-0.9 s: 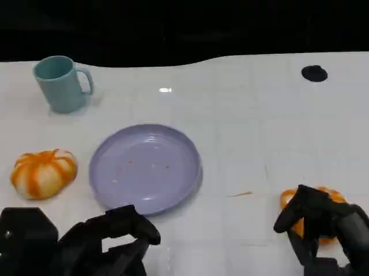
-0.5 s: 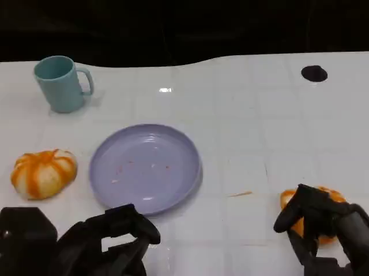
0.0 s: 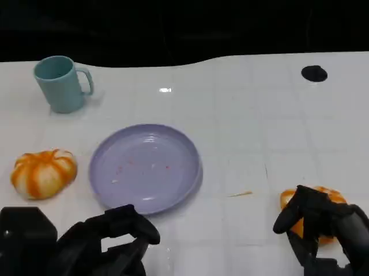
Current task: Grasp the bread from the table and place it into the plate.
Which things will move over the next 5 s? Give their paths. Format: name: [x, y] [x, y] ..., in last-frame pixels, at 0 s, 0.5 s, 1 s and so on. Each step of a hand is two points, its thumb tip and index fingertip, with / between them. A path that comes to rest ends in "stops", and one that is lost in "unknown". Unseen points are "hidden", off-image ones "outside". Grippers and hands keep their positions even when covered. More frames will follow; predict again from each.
orange-striped bread bun: [313, 215] [313, 215] [313, 215] [313, 215] [313, 215] [309, 208] [307, 199] [296, 188] [266, 174] [237, 160] [206, 152]
left robot hand: [144, 240]/[156, 240] [144, 240]/[157, 240] [144, 241]/[157, 240] [146, 241]/[159, 240] [148, 240]/[160, 240] [149, 240]/[161, 240] [150, 240]/[162, 240] [151, 239]/[164, 239] [153, 239]/[166, 239] [155, 239]/[168, 239] [156, 240]/[169, 240]
right robot hand: [290, 232]/[277, 230] [296, 230]/[277, 218] [311, 246]/[282, 201] [323, 256]/[286, 193] [322, 251]/[287, 197] [313, 237]/[282, 191] [306, 223]/[281, 186] [291, 211]/[272, 180] [261, 199]/[245, 166] [231, 186]/[218, 153] [205, 178]/[187, 145]

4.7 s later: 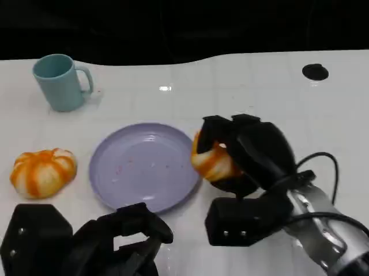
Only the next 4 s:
orange-striped bread bun: [219, 155] [198, 149] [177, 143] [158, 147] [145, 164] stops
right robot hand: [213, 182]/[200, 151] [199, 175]/[178, 142] [185, 168]/[156, 133] [173, 166]/[142, 129] [165, 173]/[141, 133] [187, 193]/[161, 147] [234, 225]/[206, 188] [273, 236]/[257, 231] [304, 245]/[291, 250]

